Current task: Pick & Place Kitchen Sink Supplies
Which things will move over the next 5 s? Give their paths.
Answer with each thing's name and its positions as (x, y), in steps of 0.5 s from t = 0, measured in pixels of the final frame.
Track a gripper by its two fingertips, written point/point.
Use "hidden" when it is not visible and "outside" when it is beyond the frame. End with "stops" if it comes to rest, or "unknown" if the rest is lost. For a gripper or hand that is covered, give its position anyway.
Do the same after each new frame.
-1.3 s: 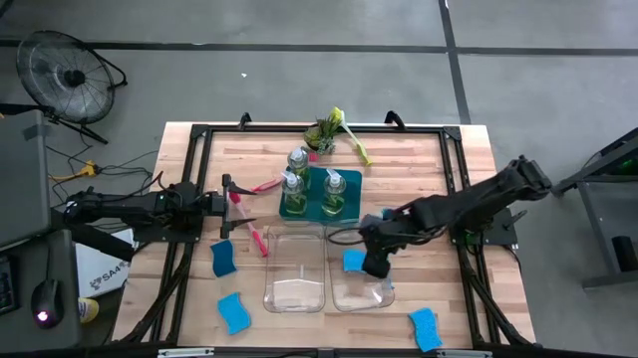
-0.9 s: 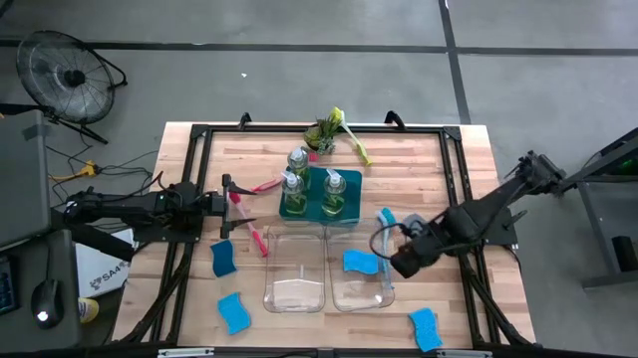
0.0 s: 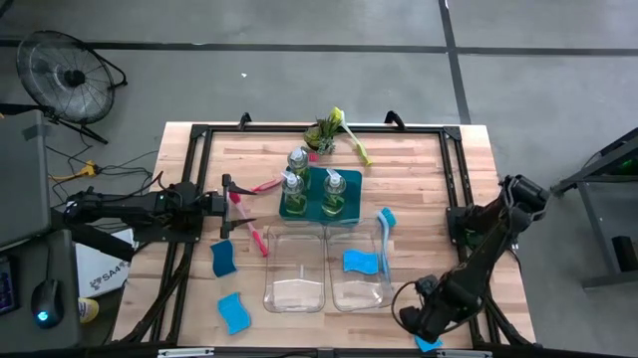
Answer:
blue sponge: (425, 329) (425, 329) (425, 329) (424, 330) (421, 334) (420, 336) (420, 336) (417, 330) (413, 314) (412, 296) (396, 264)
robot's right gripper: (426, 327)/(449, 320) (419, 335)/(442, 326) (415, 339)/(440, 330) (412, 338)/(438, 330) (408, 333)/(430, 328) (410, 331)/(427, 327) (411, 331)/(427, 326) (410, 329)/(425, 324) (417, 321)/(431, 316) (409, 305)/(421, 298) (389, 270)/(399, 262)

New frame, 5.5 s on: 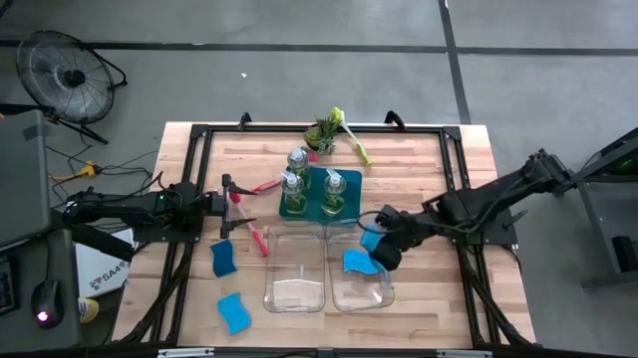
blue sponge: (375, 247) (369, 250) (364, 254) (358, 258) (356, 260) stops
robot's right gripper: (371, 256)/(378, 246) (361, 254)/(365, 243) (355, 262)/(357, 249) (356, 262)/(358, 248) (357, 266)/(359, 252) (359, 274)/(360, 257) (368, 256)/(376, 240) (405, 220)/(422, 212) (393, 231)/(409, 229) (386, 227)/(402, 227) (381, 229)/(398, 228)

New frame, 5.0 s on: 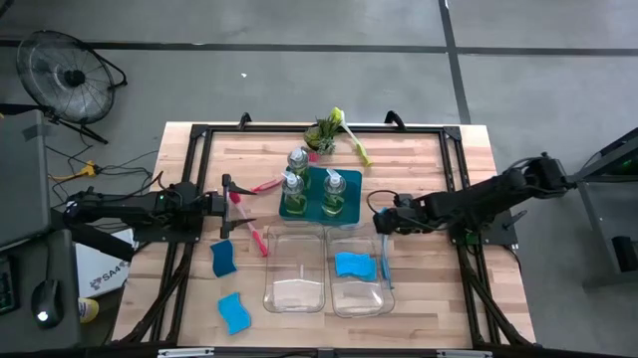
blue dish brush: (386, 244) (386, 244) (388, 244) (392, 246) (393, 246) (393, 246) (393, 246) (396, 246) (403, 246) (405, 243) (403, 238)
robot's right gripper: (381, 229)/(398, 228) (380, 227)/(397, 227) (389, 228)/(406, 226) (394, 229)/(411, 227) (392, 229)/(409, 227) (390, 234)/(407, 233) (389, 234)/(402, 234) (396, 235)/(403, 234) (400, 234)/(404, 234) (398, 231)/(401, 231) (395, 227)/(397, 226)

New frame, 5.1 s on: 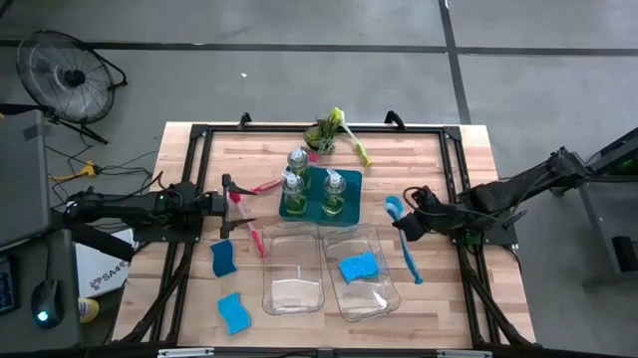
blue dish brush: (403, 237) (404, 215) (392, 207) (363, 219) (350, 222) (350, 220) (338, 215) (326, 208) (318, 196) (315, 184) (315, 184)
robot's left gripper: (257, 196)/(256, 220) (257, 196)/(256, 220) (257, 195)/(257, 219) (254, 183)/(258, 206) (256, 192)/(257, 216) (256, 194)/(253, 219) (250, 187)/(246, 211) (266, 184)/(260, 211) (300, 186)/(294, 213) (331, 186)/(326, 213) (332, 193)/(330, 204)
robot's right gripper: (394, 225)/(396, 223) (395, 207)/(396, 204) (386, 200)/(387, 196) (358, 211)/(359, 207) (347, 213)/(347, 210) (347, 211)/(348, 208) (347, 209)/(347, 206) (318, 193)/(319, 189) (311, 185)/(312, 179) (309, 180)/(310, 175) (309, 179)/(311, 174)

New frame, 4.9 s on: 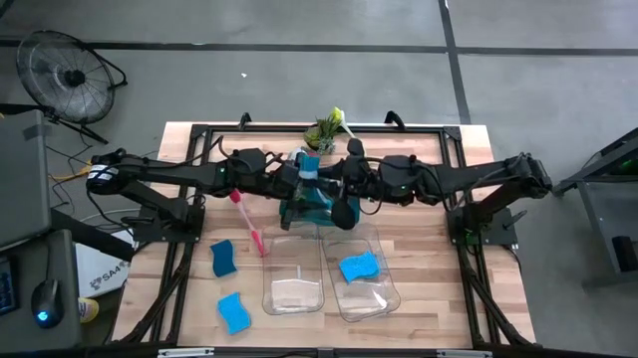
blue dish brush: (315, 184) (315, 183) (313, 183) (302, 184) (286, 220) (282, 247) (287, 254) (291, 256) (292, 258) stops
robot's left gripper: (332, 191)/(329, 206) (330, 199)/(330, 203) (330, 201)/(329, 205) (314, 202)/(313, 205) (291, 241)/(290, 244) (288, 252)/(286, 255) (287, 244)/(284, 247) (283, 241)/(280, 245) (283, 248)/(279, 252) stops
robot's right gripper: (309, 180)/(311, 174) (310, 179)/(311, 174) (309, 184)/(312, 173) (337, 171)/(343, 155) (352, 175)/(358, 161) (353, 182)/(358, 167) (353, 183)/(359, 168) (353, 183)/(359, 169) (349, 190)/(355, 177) stops

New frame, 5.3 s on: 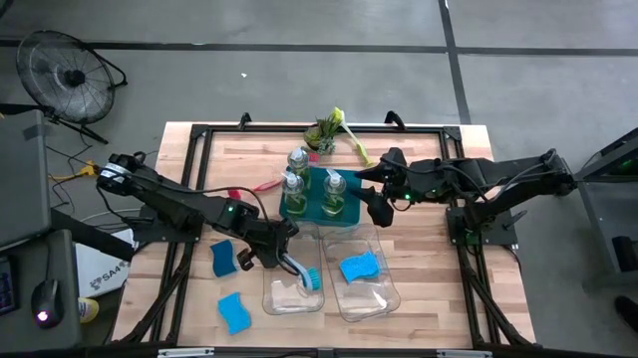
robot's left gripper: (286, 253)/(282, 255) (285, 256)/(281, 259) (285, 257)/(279, 261) (282, 250)/(275, 258) (254, 215)/(249, 225) (236, 197)/(239, 208) (231, 200)/(235, 209) (231, 241)/(233, 251) (209, 252)/(220, 267) (213, 252)/(230, 263) (216, 253)/(233, 263)
robot's right gripper: (349, 189)/(355, 176) (349, 190)/(355, 176) (349, 190)/(354, 176) (350, 191)/(356, 177) (350, 191)/(356, 177) (351, 191)/(357, 178) (352, 193)/(357, 180) (361, 198)/(368, 186) (361, 198)/(368, 186) (360, 200)/(367, 188) (362, 210)/(368, 197)

